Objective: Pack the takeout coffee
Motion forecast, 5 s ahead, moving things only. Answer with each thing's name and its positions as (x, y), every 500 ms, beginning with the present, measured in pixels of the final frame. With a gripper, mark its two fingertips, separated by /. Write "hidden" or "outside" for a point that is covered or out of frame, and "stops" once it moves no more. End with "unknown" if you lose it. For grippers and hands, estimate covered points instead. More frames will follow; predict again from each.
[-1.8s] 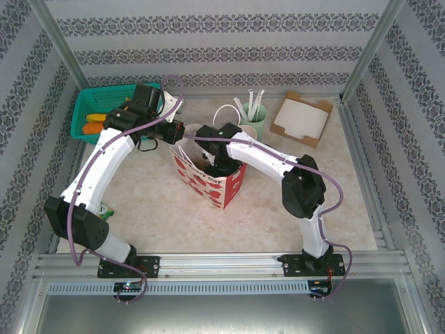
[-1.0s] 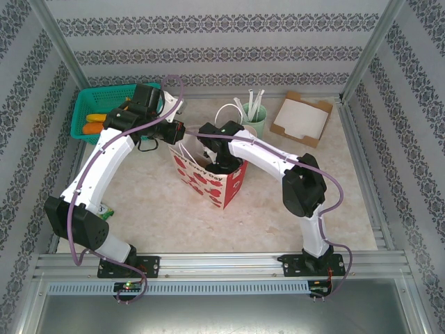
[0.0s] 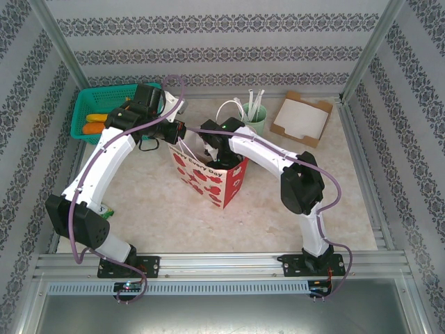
robot's right gripper: (215, 185)/(233, 178) (214, 184)/(233, 177) (214, 184)/(233, 177) (214, 184)/(233, 177) (212, 184)/(234, 175) (212, 181)/(234, 173) (210, 174)/(233, 166) (211, 171)/(235, 162) (209, 164)/(233, 154) (210, 160)/(234, 150) (217, 154)/(241, 141)

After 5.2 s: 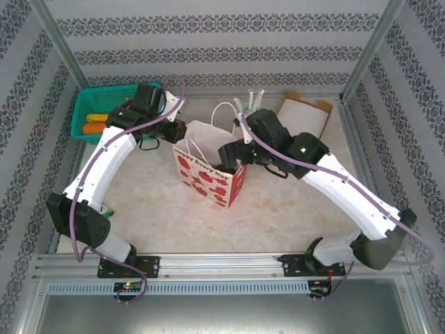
paper bag with red print: (210, 164) (210, 164) (210, 164) (206, 161) (201, 158) (203, 158) (205, 155) (207, 151) stops
coffee cup with black lid: (223, 176) (223, 176) (223, 176) (219, 173) (213, 169) hidden hidden hidden hidden hidden hidden
robot's left gripper: (184, 132)/(185, 132) (185, 132)/(185, 132) (185, 132)/(185, 132) (181, 134)/(182, 134) (175, 140)/(175, 140) (175, 144)/(175, 144) (176, 139)/(177, 139) (178, 133)/(179, 133) (176, 130)/(178, 130) (158, 128)/(180, 123) (140, 132)/(165, 122)
robot's right gripper: (225, 152)/(250, 142) (243, 154)/(260, 156) (243, 158)/(250, 159) (240, 157)/(241, 157) (232, 143)/(233, 143) (233, 135)/(233, 135) (234, 132)/(235, 132) (235, 126)/(237, 126) (235, 125)/(242, 125) (250, 109)/(264, 110) (260, 106)/(270, 106)

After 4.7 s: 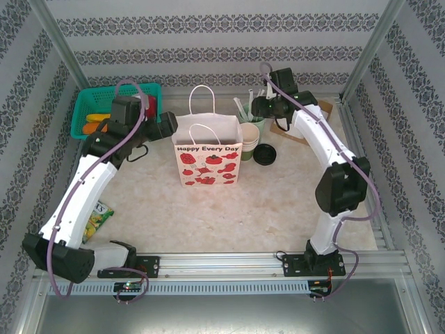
white wrapped straw: (257, 114) (257, 114) (257, 114) (257, 114) (257, 116) (258, 116) (260, 113) (266, 103) (276, 94) (247, 109) (218, 124)
robot's left gripper: (146, 128)/(172, 121) (141, 132)/(166, 122) (143, 130)/(168, 121) (143, 130)/(168, 121) (144, 130)/(169, 121) (145, 130)/(170, 121) (143, 130)/(168, 120) (129, 134)/(153, 121) (137, 140)/(161, 127) (144, 143)/(167, 131) (147, 144)/(169, 131)
robot's right gripper: (256, 109)/(268, 109) (257, 101)/(267, 101) (257, 96)/(265, 96) (258, 97)/(263, 97) (261, 99)/(262, 99) (263, 101)/(264, 101) (268, 94)/(269, 94) (281, 85)/(281, 85) (297, 81)/(297, 82) (251, 89)/(252, 89) (215, 110)/(216, 110)

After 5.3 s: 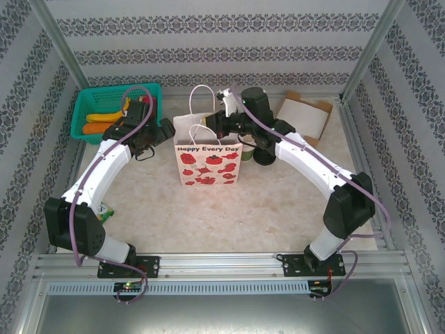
paper bag with red print: (208, 149) (208, 148) (208, 149) (208, 149) (208, 149) (207, 149) (207, 149) (207, 149) (205, 149) (197, 152) (192, 154)
white wrapped straw: (200, 133) (207, 144) (208, 146) (210, 148) (210, 148) (210, 148) (210, 148) (210, 148) (208, 148) (196, 150) (189, 151)
cardboard napkin tray: (301, 120) (301, 120) (301, 120) (301, 120) (301, 120) (301, 120) (301, 120) (301, 125) (309, 149) (295, 167) (279, 181)
white napkin: (301, 119) (301, 119) (301, 119) (301, 119) hidden (301, 119) (301, 119) (301, 124) (308, 150) (294, 168) (278, 182)
stack of paper cups: (248, 141) (248, 141) (248, 141) (248, 141) (248, 141) (248, 141) (248, 141) (248, 141) (244, 140) (227, 135) (217, 131)
black plastic lid: (264, 154) (264, 154) (264, 154) (264, 154) (264, 154) (264, 154) (264, 154) (264, 154) (261, 155) (242, 156) (232, 157)
robot's left gripper: (147, 144)/(169, 131) (147, 144)/(169, 131) (147, 144)/(169, 131) (146, 144)/(168, 131) (145, 145)/(167, 132) (140, 142)/(162, 129) (144, 134)/(167, 124) (144, 136)/(166, 127) (146, 135)/(169, 127) (141, 138)/(164, 131) (143, 139)/(166, 131)
robot's right gripper: (203, 121)/(204, 121) (199, 129)/(199, 129) (202, 129)/(208, 126) (210, 120)/(223, 115) (278, 110)/(302, 117) (319, 130)/(334, 139) (319, 128)/(326, 132) (322, 135)/(323, 135) (342, 167)/(343, 167) (320, 177)/(320, 177) (309, 179)/(309, 179)

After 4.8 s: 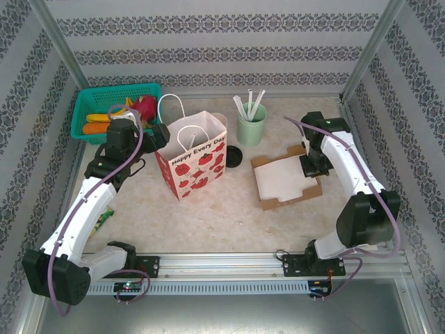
paper bag with red print: (192, 154) (192, 154) (193, 152) (197, 147) (202, 143) stops
white wrapped straw: (189, 151) (189, 151) (191, 150) (198, 146) (204, 143) stops
cardboard napkin tray: (286, 178) (267, 185) (260, 187) (262, 188) stops
white napkin: (286, 179) (266, 186) (259, 189) (261, 189) (262, 189) (263, 189) (262, 189) (263, 186) (264, 181) (264, 176) (262, 170)
black plastic lid: (232, 157) (232, 157) (232, 156) (237, 155) (242, 154) stops
green and yellow snack packet: (97, 219) (97, 219) (96, 219) (89, 221) (82, 223) (87, 222) (95, 220) stops
robot's left gripper: (140, 137)/(164, 130) (147, 139)/(168, 129) (160, 133)/(174, 127) (172, 121)/(185, 118) (182, 114)/(195, 111) (173, 115)/(193, 111) (162, 119)/(184, 115) (158, 118)/(181, 114) stops
robot's right gripper: (317, 176)/(318, 175) (296, 183)/(298, 183) (282, 174)/(295, 173) (286, 169)/(310, 175) (268, 175)/(290, 179) (251, 188)/(266, 187) (255, 189)/(260, 189) (259, 186)/(259, 186) (263, 176)/(263, 176) (267, 172)/(267, 172) (267, 169)/(268, 169)

